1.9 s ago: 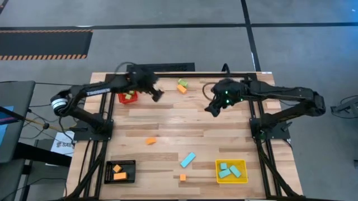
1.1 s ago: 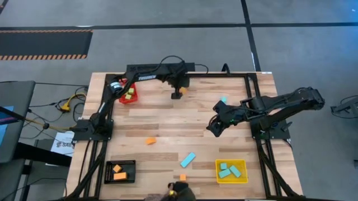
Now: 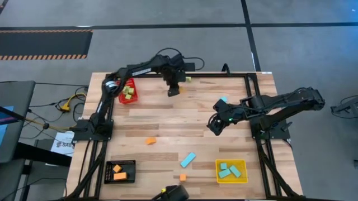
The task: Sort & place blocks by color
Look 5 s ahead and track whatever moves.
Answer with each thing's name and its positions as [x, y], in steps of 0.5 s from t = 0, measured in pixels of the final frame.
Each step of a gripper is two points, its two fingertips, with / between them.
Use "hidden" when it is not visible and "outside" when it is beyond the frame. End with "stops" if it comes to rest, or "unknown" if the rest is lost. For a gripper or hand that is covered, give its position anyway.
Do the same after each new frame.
orange rectangular block: [179, 88] [156, 97] hidden hidden [126, 164] [126, 163] [126, 162] [126, 162] [126, 162] [126, 162] hidden
orange block: [150, 141] [150, 141] [150, 141] [150, 141] [150, 141] [150, 141] hidden hidden hidden [125, 166] hidden
robot's left gripper: [179, 90]/[179, 93] [155, 98]/[156, 101] [127, 147]/[127, 150] [126, 169]/[126, 173] [124, 164]/[121, 173] [135, 147]/[132, 159] [151, 132]/[153, 142] [152, 137]/[155, 146] [149, 146]/[149, 150] [120, 166]/[120, 170] [131, 164]/[131, 168]
robot's right gripper: [206, 126]/[213, 119] [203, 118]/[209, 110] [200, 104]/[205, 95] [194, 100]/[199, 91] [195, 109]/[199, 100] [197, 118]/[201, 108] [198, 121]/[202, 112] [200, 122]/[203, 112] [199, 119]/[202, 109] [190, 119]/[193, 110] [189, 118]/[192, 108]

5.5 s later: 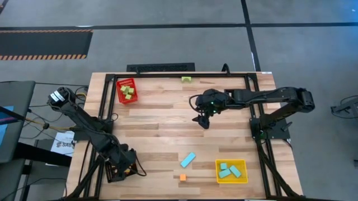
small blue cube: hidden hidden [224, 100] hidden [224, 101] [223, 100] hidden [205, 113] hidden hidden [232, 176]
robot's left gripper: [127, 163]/[125, 178] [148, 147]/[147, 162] [174, 135]/[178, 149] [172, 127]/[177, 141] [161, 125]/[164, 139] [155, 124]/[159, 137] [158, 121]/[161, 134] [165, 110]/[169, 123] [163, 100]/[169, 114] [168, 101]/[172, 115] [170, 104]/[174, 117]
robot's right gripper: [192, 120]/[195, 110] [204, 124]/[206, 113] [222, 117]/[227, 106] [223, 97]/[232, 91] [220, 101]/[229, 97] [219, 104]/[226, 100] [214, 103]/[217, 101] [202, 115]/[203, 113] [230, 160]/[233, 158] [238, 175]/[242, 172] [236, 174]/[242, 169]

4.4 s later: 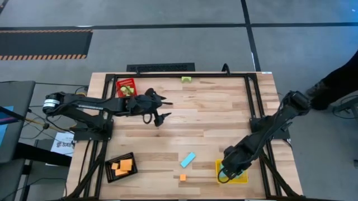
green arch block: [186, 79] [186, 79] [186, 79] [186, 79] [186, 79] [186, 79] [186, 80] [187, 80] [187, 81] [189, 89] [179, 90]
robot's left gripper: [166, 99]/[171, 112] [170, 104]/[174, 117] [170, 104]/[174, 117] [168, 111]/[174, 122] [164, 122]/[170, 133] [156, 123]/[162, 135] [153, 126]/[162, 136] [153, 126]/[163, 134] [153, 125]/[163, 132] [153, 124]/[162, 131] [146, 105]/[155, 111]
robot's right gripper: [237, 174]/[241, 171] [236, 175]/[242, 171] [229, 165]/[236, 158] [214, 135]/[219, 126] [204, 146]/[199, 136] [192, 136]/[189, 126] [185, 89]/[187, 80] [187, 80]/[190, 73] [189, 85]/[191, 80] [192, 91]/[193, 89] [184, 93]/[183, 91]

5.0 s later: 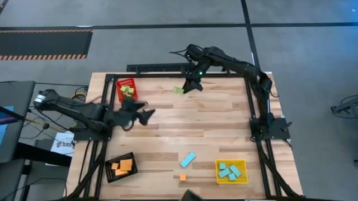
green arch block: [179, 90] [170, 105] [168, 110] [169, 113] [169, 113] [164, 110] hidden hidden hidden [127, 89] [127, 89]
robot's left gripper: [146, 105]/[155, 111] [153, 105]/[158, 108] [164, 108]/[168, 114] [168, 108]/[171, 115] [168, 111]/[170, 114] [167, 110]/[168, 112] [131, 90]/[134, 91] [121, 92]/[127, 94] [119, 90]/[131, 93] [148, 96]/[153, 107] [152, 104]/[156, 114]
robot's right gripper: [184, 93]/[183, 91] [176, 106]/[174, 104] [173, 112]/[172, 110] [174, 116]/[173, 114] [174, 115]/[173, 113] [175, 115]/[172, 110] [176, 107]/[176, 101] [175, 115]/[175, 108] [190, 133]/[188, 126] [192, 154]/[189, 143] [191, 163]/[186, 153]

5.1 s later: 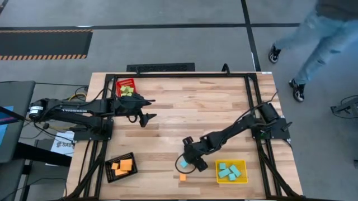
long blue block: [188, 160] [200, 161] [228, 169] [235, 169] stops
robot's left gripper: [152, 104]/[156, 114] [151, 102]/[157, 112] [150, 98]/[157, 107] [150, 97]/[158, 105] [154, 103]/[159, 112] [171, 143]/[169, 157] [188, 166]/[187, 180] [185, 168]/[184, 181] [185, 171]/[185, 179] [170, 157]/[170, 161] [127, 169]/[128, 173]
robot's right gripper: [190, 164]/[185, 154] [196, 156]/[195, 152] [228, 172]/[228, 167] [237, 173]/[237, 165] [236, 174]/[236, 162] [232, 154]/[232, 141] [240, 154]/[237, 141] [243, 157]/[240, 144] [241, 152]/[239, 139] [237, 147]/[236, 134] [227, 138]/[227, 126]

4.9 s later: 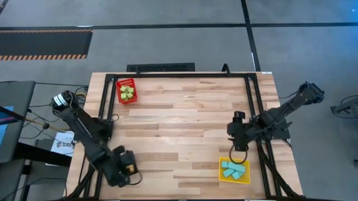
robot's left gripper: [133, 166]/[134, 170] [123, 168]/[123, 171] [126, 159]/[127, 174] [147, 116]/[153, 128] [140, 97]/[141, 100] [134, 103]/[134, 103] [137, 106]/[137, 106] [140, 112]/[140, 112] stops
robot's right gripper: [229, 139]/[229, 127] [225, 135]/[225, 122] [221, 132]/[222, 120] [204, 122]/[204, 109] [215, 105]/[215, 102] [220, 103]/[220, 103] [218, 109]/[218, 109] [218, 114]/[218, 114] stops

